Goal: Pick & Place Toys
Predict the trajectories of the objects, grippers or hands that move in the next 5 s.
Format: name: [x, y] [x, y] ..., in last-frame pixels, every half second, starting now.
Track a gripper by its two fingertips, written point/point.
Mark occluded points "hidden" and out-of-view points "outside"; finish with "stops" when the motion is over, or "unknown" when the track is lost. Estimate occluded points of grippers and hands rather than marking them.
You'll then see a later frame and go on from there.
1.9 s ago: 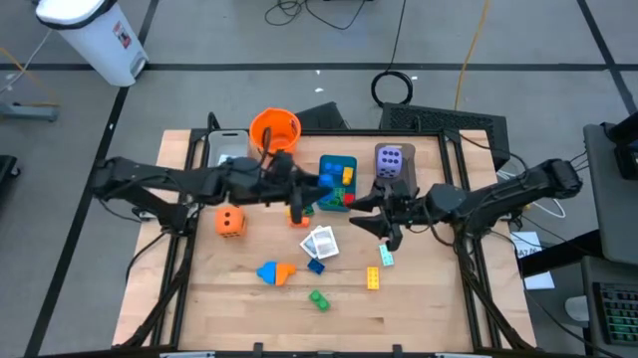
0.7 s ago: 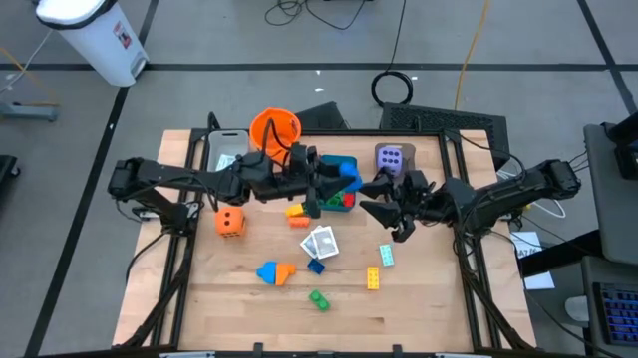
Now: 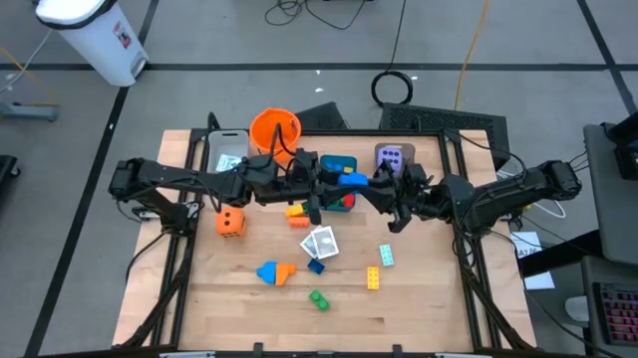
blue toy block: [353, 180] [354, 178] [373, 153] [335, 159] [328, 170] [328, 174] stops
robot's left gripper: [355, 180]/[356, 190] [355, 176]/[356, 188] [322, 157]/[317, 175] [268, 137]/[258, 159] [272, 160]/[263, 182] [276, 169]/[269, 191] [277, 171]/[270, 192] [278, 174]/[272, 195] [273, 206]/[275, 224] [265, 250]/[271, 268] [260, 265]/[268, 281]
robot's right gripper: [357, 183]/[356, 180] [359, 180]/[359, 179] [375, 157]/[375, 156] [329, 160]/[329, 160] [326, 174]/[326, 174] [327, 183]/[328, 183] [327, 180]/[328, 178] [325, 169]/[329, 163] [336, 180]/[338, 174] [347, 216]/[348, 210] [362, 233]/[362, 227]

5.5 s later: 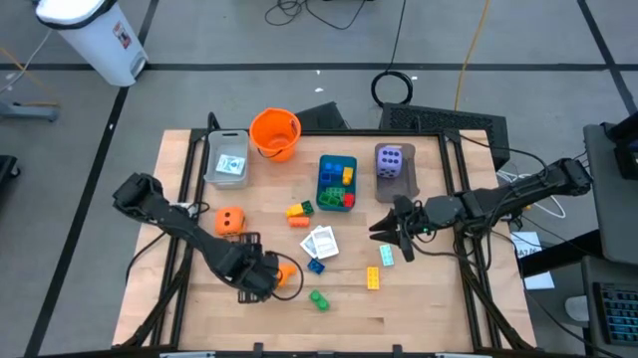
light blue stepped block: hidden hidden hidden hidden hidden hidden hidden hidden [307, 225] [328, 222] [335, 217]
robot's left gripper: [255, 257]/[255, 276] [256, 260]/[256, 279] [255, 261]/[256, 279] [259, 259]/[260, 277] [263, 260]/[264, 277] [264, 259]/[266, 276] [267, 264]/[268, 274] [270, 246]/[273, 253] [304, 232]/[307, 237] [328, 226]/[331, 233] [330, 223]/[332, 231]
robot's right gripper: [370, 237]/[369, 231] [370, 237]/[369, 231] [369, 233]/[369, 227] [368, 231]/[369, 225] [368, 229]/[368, 223] [368, 229]/[368, 223] [368, 229]/[368, 223] [366, 227]/[366, 220] [358, 232]/[356, 225] [344, 238]/[342, 231] [343, 233]/[342, 225]

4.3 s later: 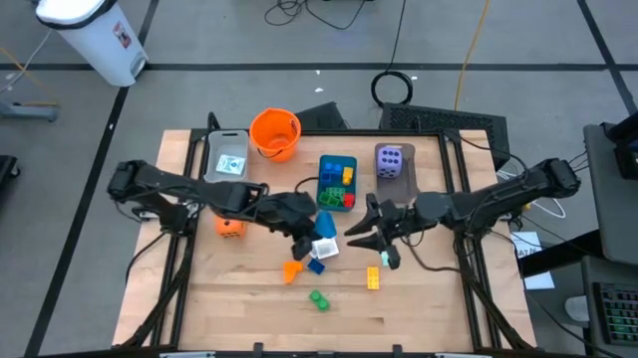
light blue stepped block: [324, 225] [333, 218] [335, 218] [337, 220] [339, 215] [340, 214] [341, 203] [340, 177] [334, 172] [337, 180] [339, 183]
robot's left gripper: [320, 229]/[323, 236] [330, 222]/[333, 230] [329, 224]/[332, 232] [330, 224]/[333, 232] [335, 218]/[337, 226] [336, 218]/[338, 226] [335, 203]/[341, 221] [300, 151]/[302, 169] [286, 143]/[282, 165] [288, 154]/[281, 179] [287, 163]/[282, 187]
robot's right gripper: [347, 242]/[344, 234] [343, 236]/[342, 228] [342, 231]/[341, 223] [346, 226]/[345, 218] [347, 230]/[346, 222] [346, 224]/[345, 223] [345, 220]/[345, 220] [345, 184]/[345, 184] [333, 180]/[333, 180] [335, 189]/[335, 189] [330, 168]/[334, 163]

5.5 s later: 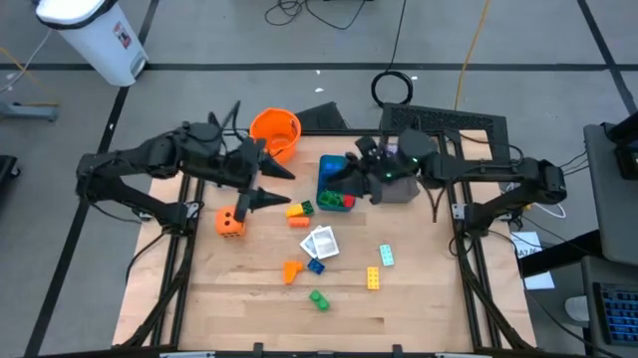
robot's left gripper: [296, 179]/[292, 201] [316, 189]/[311, 211] [316, 185]/[312, 207] [317, 180]/[313, 202] [316, 177]/[314, 199] [316, 175]/[315, 195] [307, 203]/[307, 223] [293, 208]/[297, 226] [292, 196]/[300, 212] stops
robot's right gripper: [327, 186]/[323, 180] [348, 143]/[339, 141] [350, 139]/[342, 137] [331, 165]/[337, 152] [331, 152]/[333, 147] [330, 157]/[334, 147] [333, 180]/[333, 166] [349, 209]/[353, 194] [366, 224]/[369, 208] [365, 225]/[369, 210] [363, 217]/[367, 203]

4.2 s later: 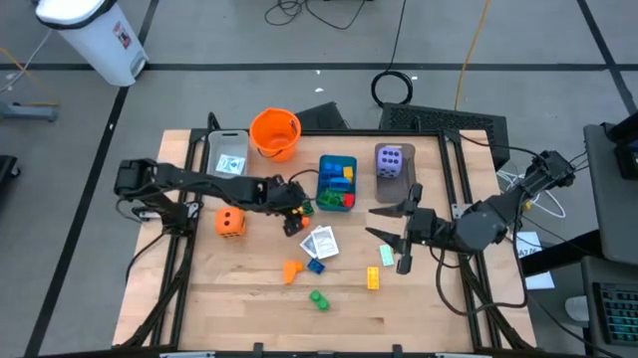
yellow stepped block: [295, 210] [295, 209] [296, 209] [297, 207] [300, 202] [302, 198] [308, 205] [318, 228] [327, 233] [327, 230] [328, 228]
robot's left gripper: [295, 199]/[302, 214] [294, 199]/[301, 214] [292, 200]/[298, 214] [291, 204]/[297, 218] [292, 207]/[296, 214] [297, 190]/[301, 197] [313, 205]/[312, 210] [322, 229]/[320, 233] [331, 231]/[328, 235] [331, 228]/[328, 233] [332, 225]/[328, 230]
robot's right gripper: [366, 227]/[369, 212] [364, 222]/[368, 207] [363, 217]/[367, 202] [363, 217]/[367, 202] [363, 217]/[367, 202] [362, 217]/[367, 202] [343, 234]/[342, 218] [337, 232]/[333, 217] [337, 241]/[332, 226] [336, 241]/[333, 230] [334, 235]/[334, 234]

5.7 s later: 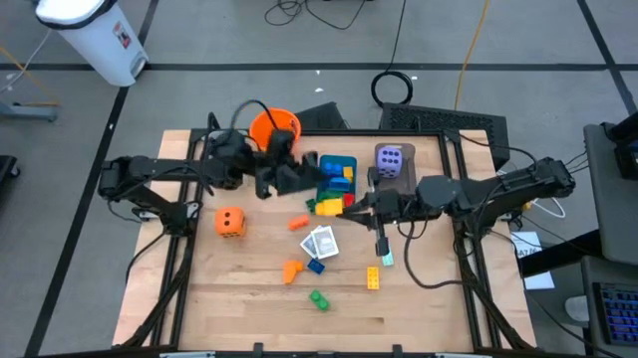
yellow stepped block: [329, 207] [338, 161] [329, 176] [327, 182] [326, 186] stops
orange long block: [298, 223] [298, 223] [298, 223] [298, 223] [298, 223] [298, 223] [298, 223] [298, 223] [298, 223] [299, 220] [300, 195]
robot's left gripper: [331, 180]/[317, 187] [297, 129]/[282, 141] [287, 118]/[272, 133] [287, 125]/[271, 139] [283, 140]/[265, 152] [289, 168]/[272, 177] [284, 199]/[283, 214] [292, 212]/[293, 226] [293, 218]/[295, 232] [296, 219]/[298, 225] [298, 195]/[299, 202]
robot's right gripper: [336, 213]/[336, 213] [340, 167]/[340, 167] [327, 180]/[327, 180] [323, 192]/[323, 192] [324, 188]/[326, 184] [312, 169]/[313, 164] [321, 189]/[324, 181] [327, 184]/[332, 177] [327, 184]/[332, 177] [328, 185]/[333, 177] [319, 188]/[322, 180]

